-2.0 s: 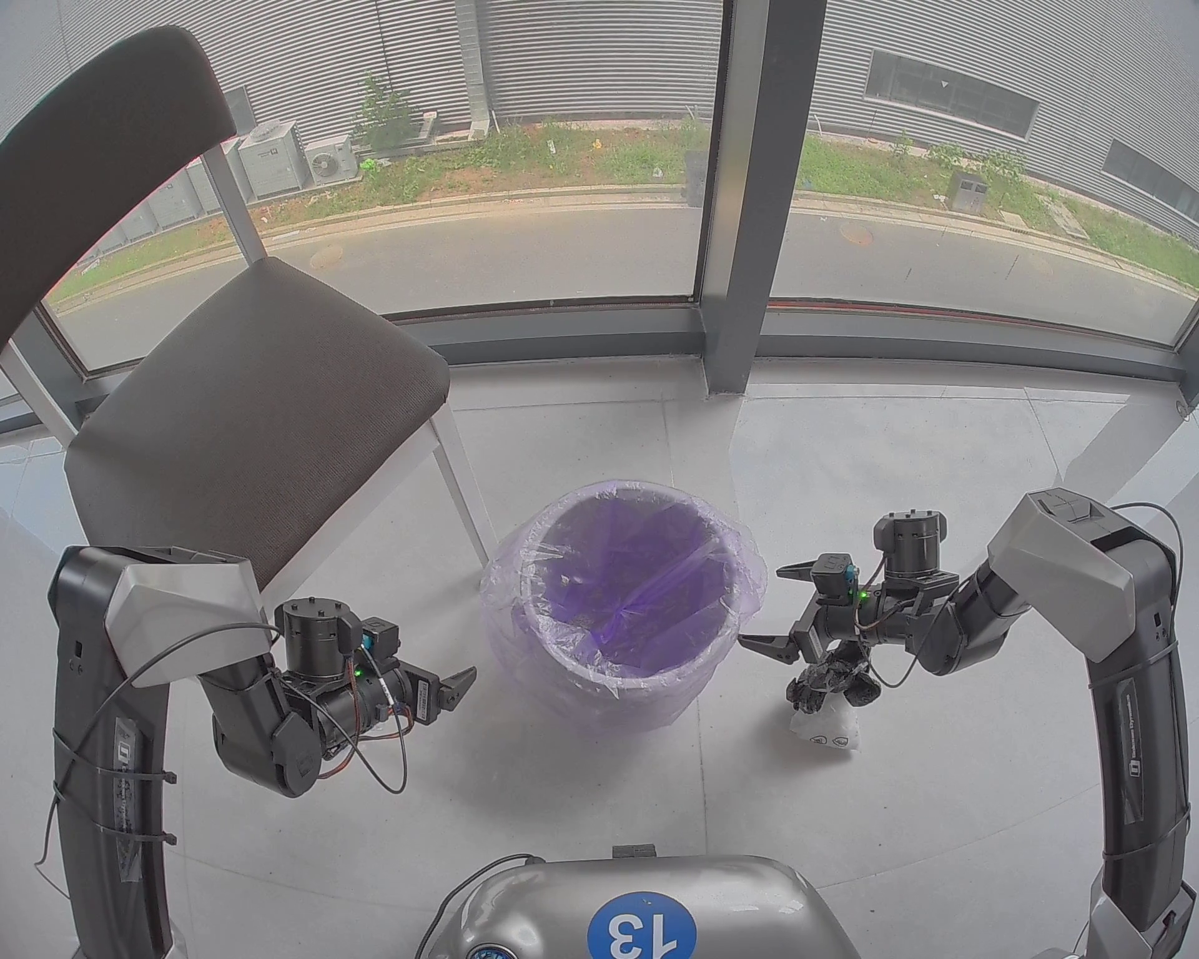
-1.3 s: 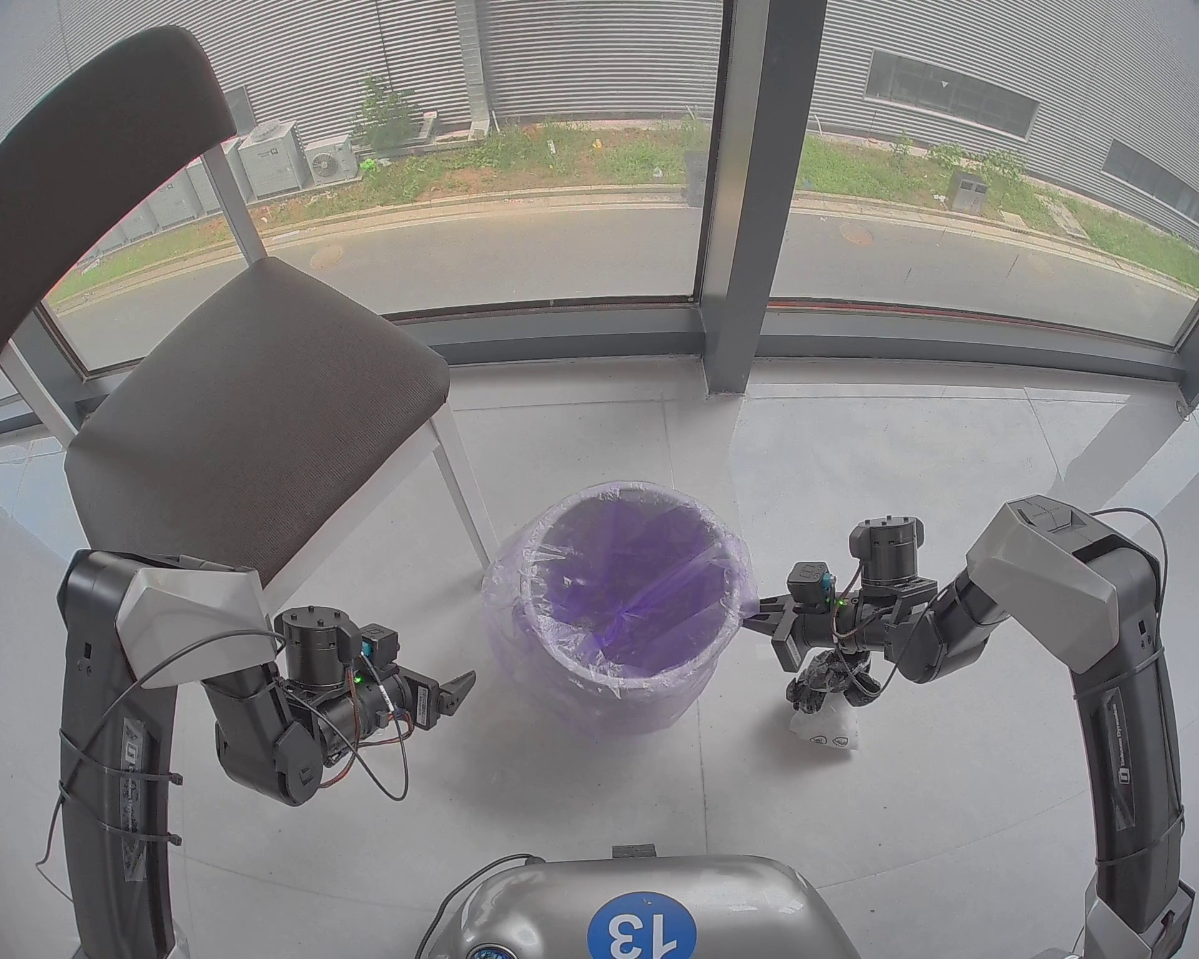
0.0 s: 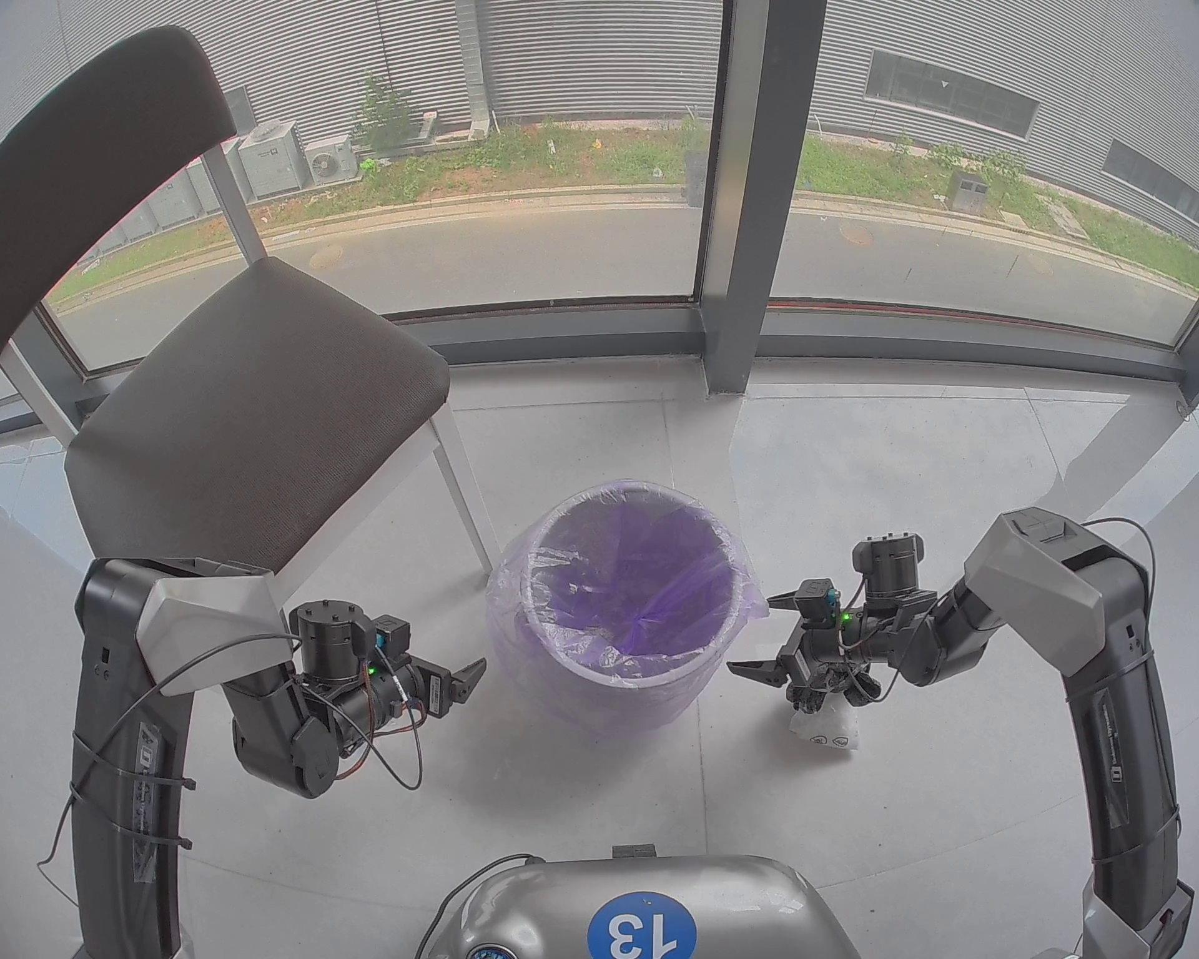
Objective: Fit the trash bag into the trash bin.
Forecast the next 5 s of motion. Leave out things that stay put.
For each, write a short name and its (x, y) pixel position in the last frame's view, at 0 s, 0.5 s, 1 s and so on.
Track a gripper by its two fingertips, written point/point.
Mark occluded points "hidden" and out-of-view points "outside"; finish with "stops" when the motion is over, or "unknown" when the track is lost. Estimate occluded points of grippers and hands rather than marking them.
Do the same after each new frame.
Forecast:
robot's left gripper: (412, 641)/(483, 669) (451, 624)/(521, 645) (459, 621)/(528, 639) (434, 653)/(506, 675) (420, 676)/(494, 699) (411, 669)/(487, 691) (414, 669)/(489, 691) (420, 675)/(495, 699) (423, 679)/(498, 702) stops
robot's right gripper: (737, 667)/(771, 609) (750, 617)/(787, 546) (655, 613)/(696, 533) (621, 632)/(662, 560) (623, 675)/(662, 609) (619, 691)/(656, 629) (612, 697)/(645, 638) (631, 676)/(633, 673) (629, 701)/(631, 697) (632, 704)/(634, 700) (645, 701)/(646, 697)

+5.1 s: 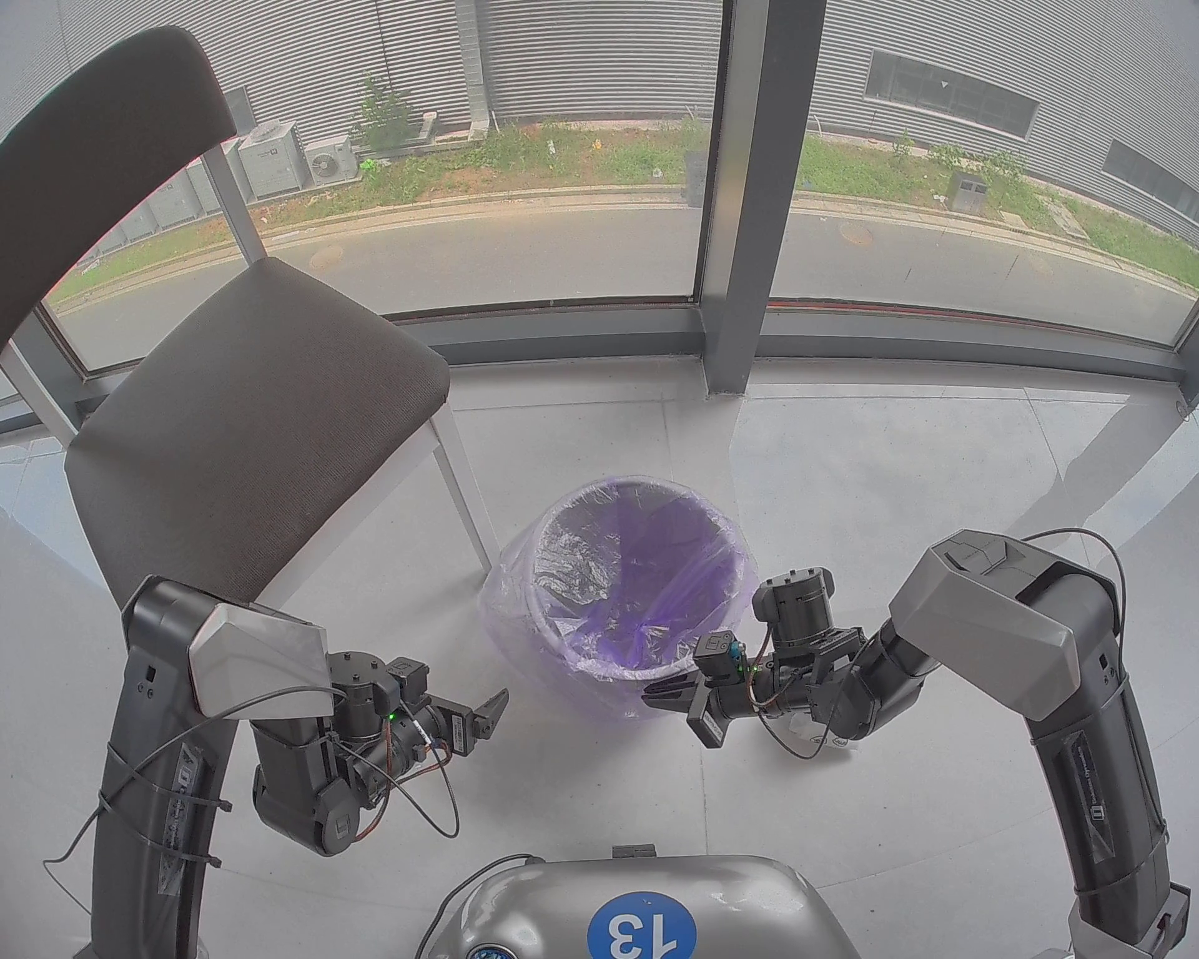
purple trash bag: (620, 597) (624, 593) (628, 590) (628, 590) (628, 590) (632, 579) (640, 566) (641, 566) (641, 566) (638, 566) (631, 569)
round white trash bin: (631, 590) (634, 586) (637, 582) (637, 582) (637, 582) (641, 573) (648, 558) stops
robot's left gripper: (429, 681)/(504, 706) (435, 686)/(510, 711) (447, 692)/(523, 718) (462, 697)/(538, 725) (512, 681)/(589, 713) (519, 647)/(590, 677) (518, 621)/(586, 652) (503, 627)/(570, 663) (489, 615)/(565, 660) (505, 575)/(595, 631) (486, 548)/(584, 605)
robot's right gripper: (644, 706)/(648, 694) (642, 750)/(668, 678) (656, 738)/(689, 678) (662, 754)/(692, 685) (691, 754)/(722, 675) (738, 698)/(776, 624) (766, 677)/(808, 605) (792, 655)/(837, 587) (797, 614)/(846, 555) (786, 546)/(842, 505) (735, 562)/(792, 524)

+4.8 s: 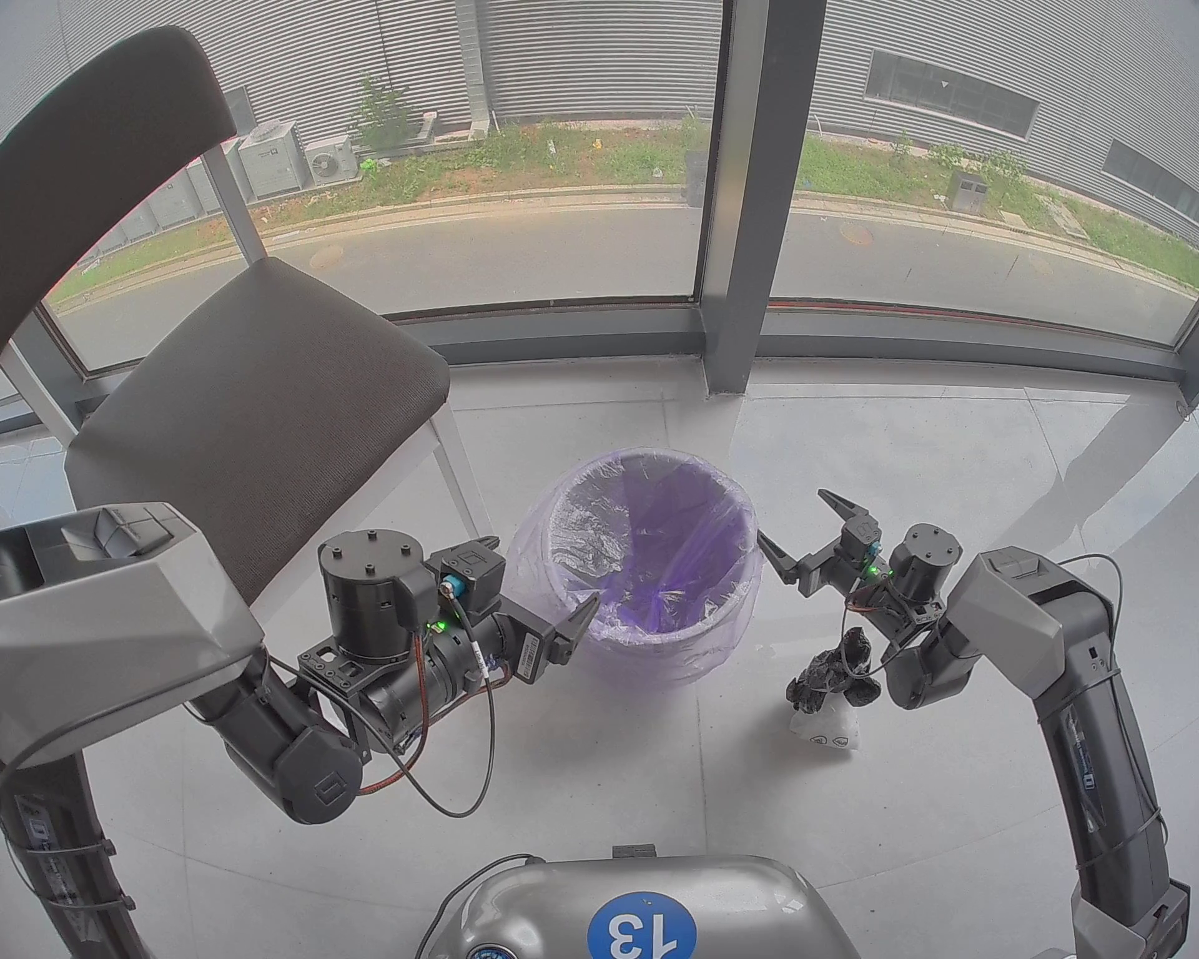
robot's left gripper: (493, 551)/(589, 608) (483, 541)/(583, 599) (486, 533)/(589, 594) (468, 489)/(576, 536) (430, 403)/(544, 438) (305, 312)/(415, 329) (127, 284)/(226, 279) (13, 249)/(101, 217) outside outside outside
robot's right gripper: (752, 539)/(811, 501) (725, 593)/(780, 554) (731, 607)/(786, 565) (777, 520)/(844, 485) (835, 443)/(906, 414) (901, 346)/(975, 329) (996, 274)/(1071, 274) (1078, 211)/(1149, 233) outside outside outside

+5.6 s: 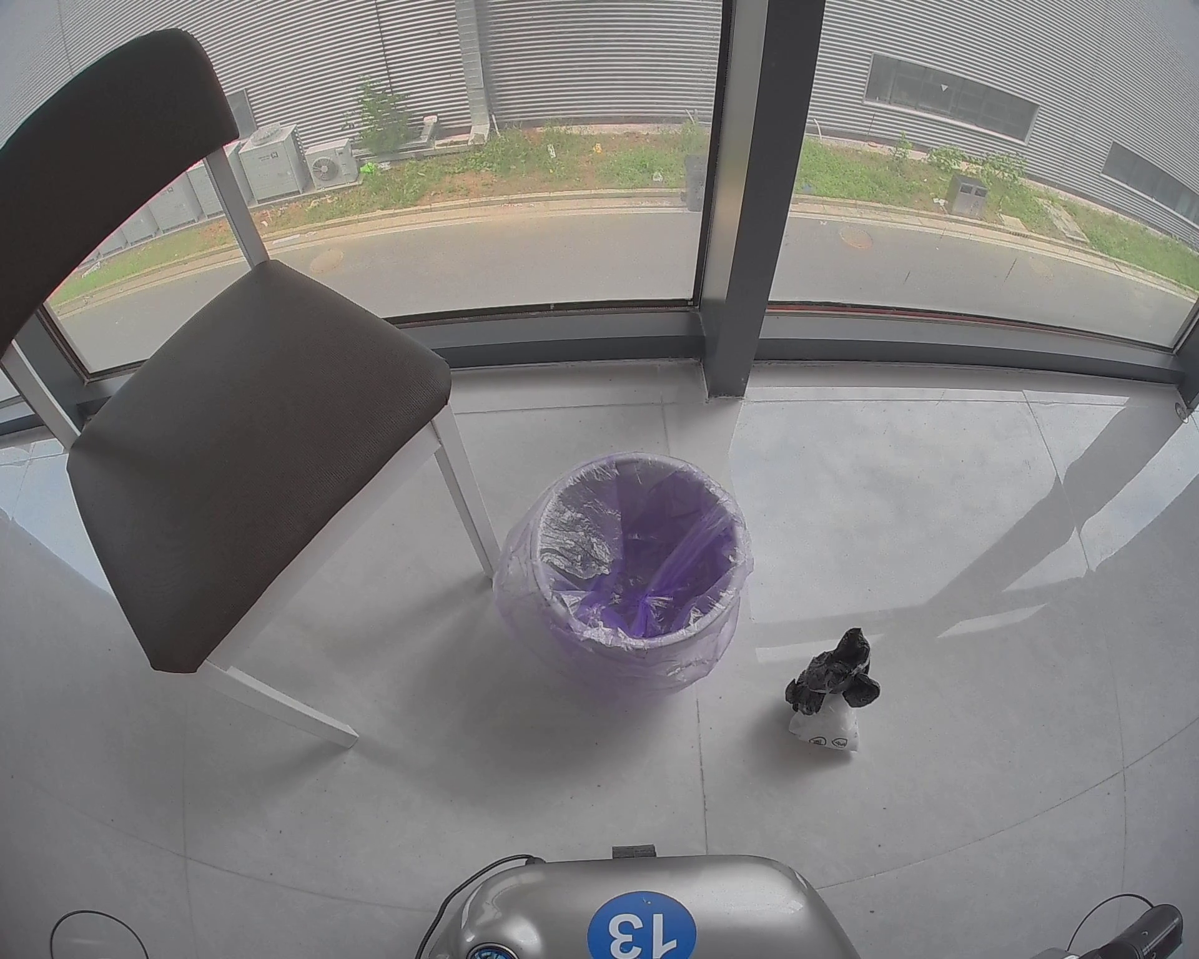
robot's left gripper: outside outside outside outside (33, 803)/(108, 833) (55, 815)/(136, 855) (59, 817)/(145, 862) stops
robot's right gripper: outside outside outside outside outside outside outside (1183, 771)/outside (1128, 813)/outside (1112, 832)/(1195, 741) (1121, 816)/(1189, 758)

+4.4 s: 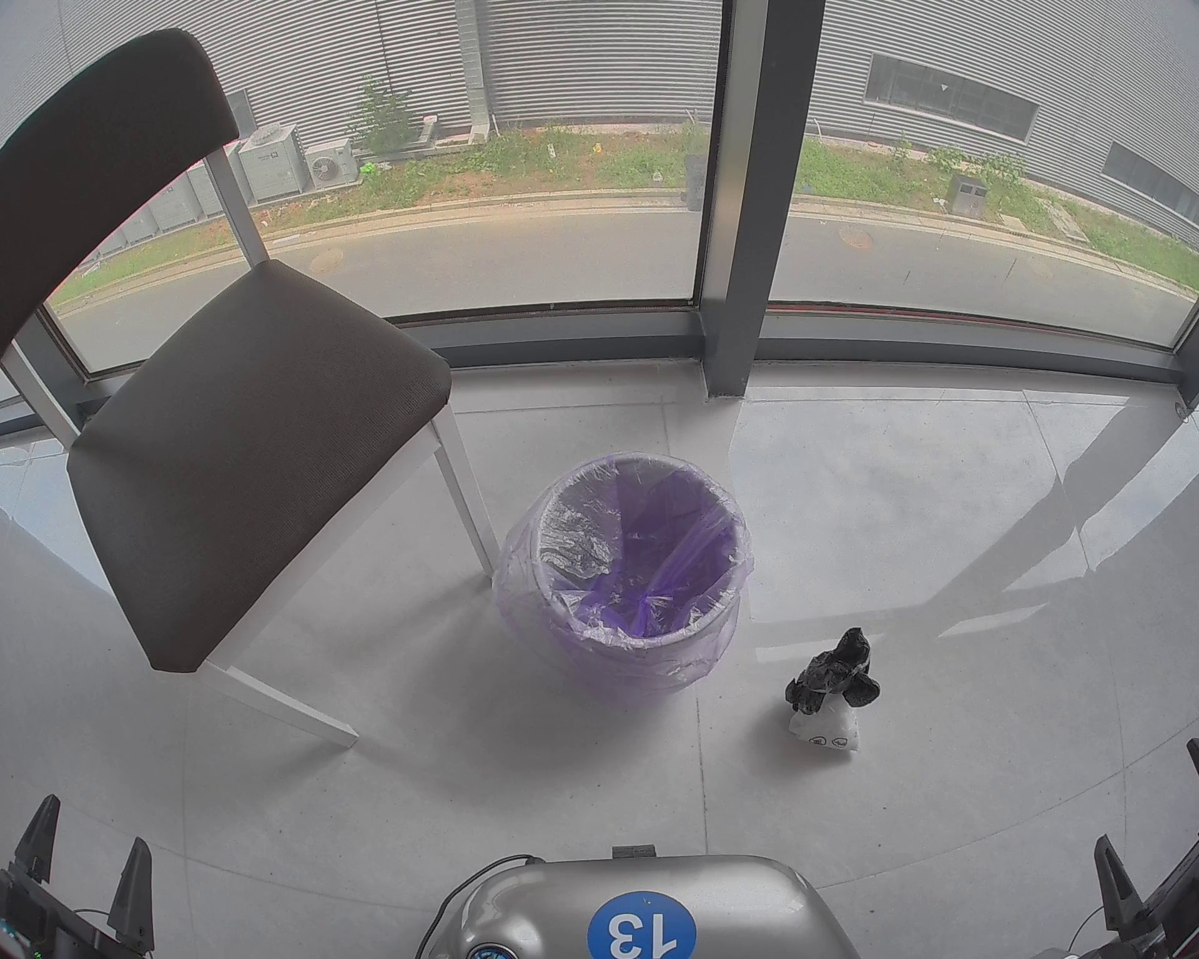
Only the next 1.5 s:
robot's right gripper: (1111, 834)/(1195, 741) (1119, 820)/(1188, 757) stops

